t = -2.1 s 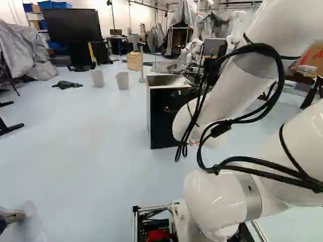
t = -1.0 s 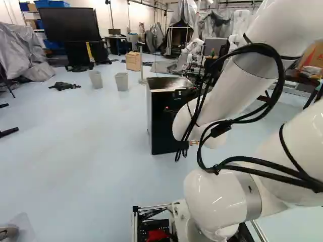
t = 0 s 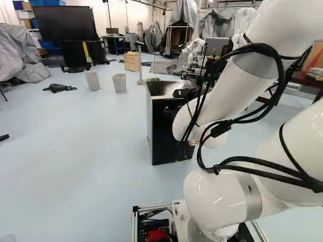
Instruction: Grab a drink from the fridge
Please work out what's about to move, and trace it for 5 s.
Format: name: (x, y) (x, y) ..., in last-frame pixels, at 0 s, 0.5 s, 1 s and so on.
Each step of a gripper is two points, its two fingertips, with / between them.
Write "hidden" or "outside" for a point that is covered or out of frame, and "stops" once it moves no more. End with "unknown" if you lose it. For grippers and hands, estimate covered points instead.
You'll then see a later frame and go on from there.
robot's right gripper: (167, 109)/(189, 108) (166, 109)/(188, 108) (163, 108)/(185, 107) (161, 106)/(183, 108) (160, 106)/(182, 110) (159, 106)/(180, 112) (158, 111)/(179, 118) (156, 115)/(178, 122) (155, 115)/(176, 122) (147, 113)/(168, 120) (139, 111)/(159, 117)

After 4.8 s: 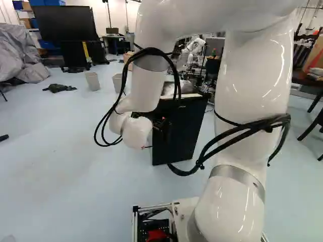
robot's right gripper: (142, 112)/(162, 118) (134, 109)/(154, 116) (130, 107)/(149, 114) (130, 104)/(147, 113) (133, 103)/(150, 113) (136, 103)/(152, 113) (138, 102)/(154, 113) (142, 102)/(157, 113) (145, 101)/(160, 112) (146, 101)/(161, 112) (145, 102)/(162, 110)

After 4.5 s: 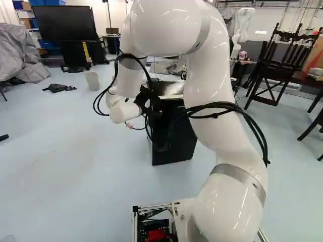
robot's right gripper: (146, 101)/(161, 112) (145, 102)/(162, 110) (145, 103)/(162, 109) (146, 103)/(162, 110) (147, 103)/(163, 110) (148, 103)/(164, 110) (149, 103)/(165, 111) (151, 103)/(166, 111) (152, 102)/(166, 111) (153, 102)/(167, 111) (154, 104)/(169, 112)

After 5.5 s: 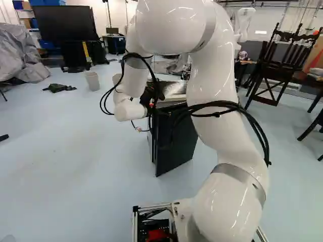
black mini fridge door: (178, 136) (179, 137) (179, 137) (179, 137) (179, 137) (179, 137) (179, 137) (179, 137) (181, 140) (184, 142) (187, 145)
robot's right gripper: (154, 106)/(170, 114) (154, 107)/(171, 115) (155, 109)/(172, 116) (156, 110)/(172, 118) (156, 111)/(173, 119) (157, 111)/(175, 120) (159, 112)/(177, 121) (162, 113)/(180, 122) (167, 116)/(185, 125) (173, 119)/(192, 129) (180, 122)/(199, 133)

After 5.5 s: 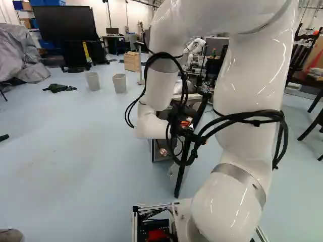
black mini fridge door: (190, 147) (195, 149) (200, 149) (206, 148) (212, 147) (218, 146) (222, 145) stops
robot's right gripper: (188, 126)/(208, 138) (197, 129)/(217, 143) (207, 128)/(225, 144) (217, 127)/(233, 144) (225, 126)/(238, 144) (234, 125)/(243, 143) (241, 125)/(248, 142) (234, 124)/(247, 141) (220, 118)/(240, 131) (206, 111)/(228, 120) (193, 111)/(215, 116)

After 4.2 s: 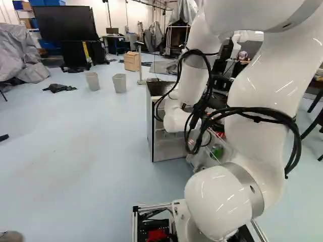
robot's right gripper: (213, 115)/(235, 127) (201, 110)/(223, 117) (187, 114)/(209, 116) (175, 118)/(195, 117) (169, 121)/(189, 121) (169, 122)/(189, 121) (169, 121)/(189, 120) (177, 119)/(197, 120) (189, 119)/(210, 122) (200, 121)/(220, 129) (201, 118)/(220, 127)

